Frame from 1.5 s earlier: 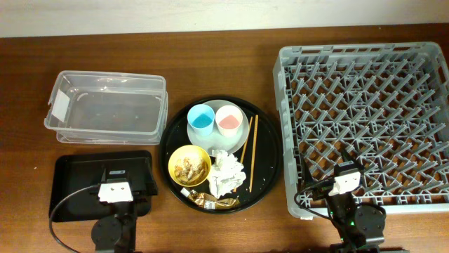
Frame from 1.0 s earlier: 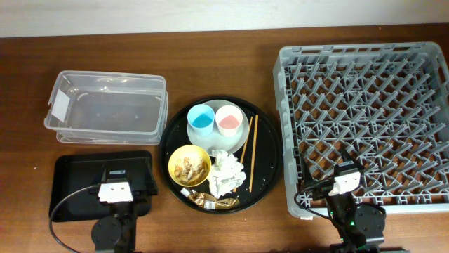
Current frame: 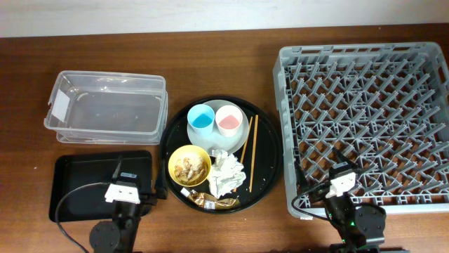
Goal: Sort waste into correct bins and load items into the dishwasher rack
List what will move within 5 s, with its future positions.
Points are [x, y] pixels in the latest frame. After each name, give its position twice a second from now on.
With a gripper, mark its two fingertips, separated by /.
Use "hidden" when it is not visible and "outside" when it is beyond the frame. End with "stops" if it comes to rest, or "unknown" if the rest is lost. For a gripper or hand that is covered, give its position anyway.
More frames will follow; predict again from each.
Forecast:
blue cup: [201, 119] [201, 119] [201, 119] [201, 119] [201, 119] [198, 109] [211, 133] [219, 146] [283, 138] [369, 158] [386, 181]
robot's left gripper: [122, 156]/[161, 161] [118, 139]/[160, 149] [174, 133]/[200, 143] [183, 108]/[204, 112] [184, 118]/[194, 119] [180, 108]/[180, 108] [207, 132]/[207, 132] [213, 132]/[213, 132] [211, 117]/[216, 138] stops
robot's right gripper: [297, 162]/[332, 150] [304, 168]/[341, 152] [289, 168]/[319, 161] [293, 171]/[325, 172] [292, 170]/[325, 172] [283, 170]/[310, 170] [262, 175]/[254, 137] [217, 163]/[215, 137] [272, 137]/[285, 126] [359, 165]/[383, 175] [381, 174]/[401, 189]

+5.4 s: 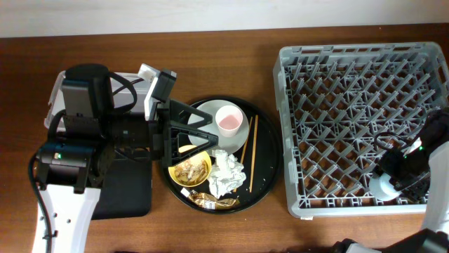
blue cup: [384, 187] [373, 187] stops
pink cup: [229, 120] [229, 120] [229, 120] [230, 122] [231, 125] [232, 125] [232, 122] [237, 128] [237, 130] [254, 133] [342, 135]
robot's left gripper: [211, 119]/[216, 139] [207, 114]/[217, 133] [183, 94]/[219, 99] [210, 113]/[222, 115] [206, 101]/[206, 101] [241, 129]/[241, 129] [232, 117]/[232, 117] [243, 125]/[243, 125] [242, 126]/[242, 126] [244, 119]/[242, 131] [244, 116]/[242, 134]
robot's right gripper: [375, 178]/[397, 194] [351, 153]/[382, 174] [308, 158]/[341, 155] [304, 155]/[335, 157] [303, 160]/[329, 152] [296, 169]/[301, 135] [243, 145]/[255, 119] [246, 151]/[248, 123] [241, 149]/[242, 122] [245, 148]/[248, 124] [325, 142]/[349, 139]

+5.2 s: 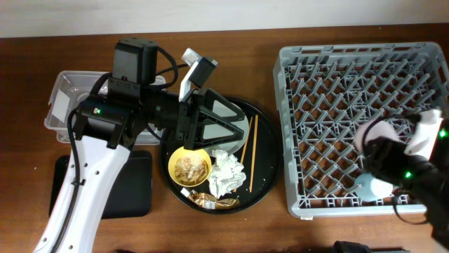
pink cup: [377, 136] [434, 178] [415, 192] [415, 192] hidden hidden hidden hidden hidden hidden hidden
yellow bowl: [189, 165] [189, 165] [189, 165] [189, 165] [189, 165] [189, 165] [188, 164] [187, 162] [185, 162] [162, 162] [111, 163]
food scraps: [190, 169] [190, 169] [190, 169] [190, 169] [190, 169] [190, 169] hidden hidden hidden hidden [105, 171]
robot's left gripper: [244, 116]/[242, 134] [244, 116]/[242, 134] [243, 116]/[242, 134] [162, 123]/[199, 123] [138, 142]/[176, 135] [153, 140]/[189, 141] [201, 167]/[218, 171] [205, 167]/[205, 167] [206, 164]/[206, 164] [190, 158]/[190, 158] [115, 153]/[115, 153]
robot's right gripper: [373, 145]/[402, 156] [432, 164]/[448, 187] [418, 166]/[436, 196] [337, 141]/[376, 141] [256, 177]/[286, 165] [266, 169]/[301, 157] [270, 173]/[306, 165] [270, 173]/[306, 165] [271, 175]/[308, 167] stops

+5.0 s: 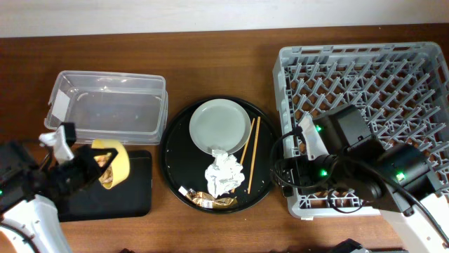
yellow bowl: [111, 163] [117, 166] [115, 166] [113, 165] [132, 146] [176, 112] [230, 99] [290, 100] [320, 103] [316, 104] [307, 104]
food scraps: [105, 169] [109, 191] [112, 189] [115, 188] stops
robot's left gripper: [118, 152]/[118, 152] [115, 156]/[115, 156] [105, 166]/[105, 166] [103, 165]/[103, 165] [130, 158]/[130, 158] [168, 109]/[168, 109] [257, 102]/[257, 102] [323, 94]/[323, 94] [320, 96]/[320, 96] [324, 105]/[324, 105] [294, 97]/[305, 86]
robot's right gripper: [273, 178]/[309, 170] [273, 178]/[310, 171] [273, 179]/[310, 172] [273, 180]/[310, 172] [274, 181]/[311, 173] [274, 150]/[312, 145] [293, 157]/[333, 149] [291, 164]/[331, 157] stops

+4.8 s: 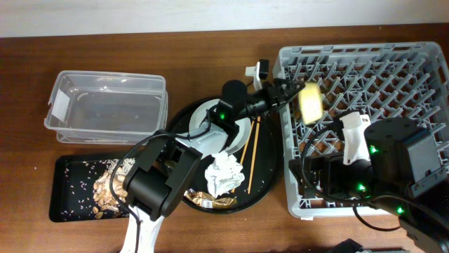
yellow bowl: [310, 103] [301, 107] stops
grey plate: [220, 127] [220, 127] [220, 127] [220, 127] [220, 127] [220, 127] [220, 127] [220, 127] [220, 127] [225, 131] [254, 108]
robot's left gripper: [298, 93]/[306, 85] [274, 81]/[278, 71] [178, 141]/[213, 135] [148, 160]/[188, 156] [144, 152]/[184, 150] [143, 147]/[183, 144] [149, 155]/[188, 152] stops
robot's right gripper: [291, 165]/[332, 158] [292, 168]/[333, 161] [293, 169]/[334, 162] [284, 167]/[324, 160] [258, 170]/[297, 163] [276, 180]/[316, 176] [233, 162]/[259, 159] [238, 139]/[255, 140] [242, 132]/[254, 133] [255, 134]/[256, 134] [278, 114]/[278, 114]

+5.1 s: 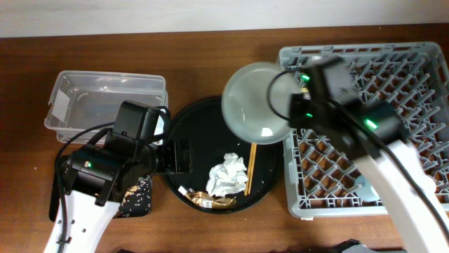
grey plate: [261, 103] [388, 79] [388, 82] [375, 79] [368, 85] [360, 90] stops
robot's right gripper: [307, 105]/[308, 105] [411, 92]/[411, 92] [415, 89]/[415, 89] [403, 68]/[403, 68] [367, 66]/[367, 66] [358, 79]/[401, 69] [237, 144]/[271, 142] [251, 160]/[261, 161] [251, 159]/[264, 161] [257, 152]/[264, 152] [258, 158]/[260, 158]

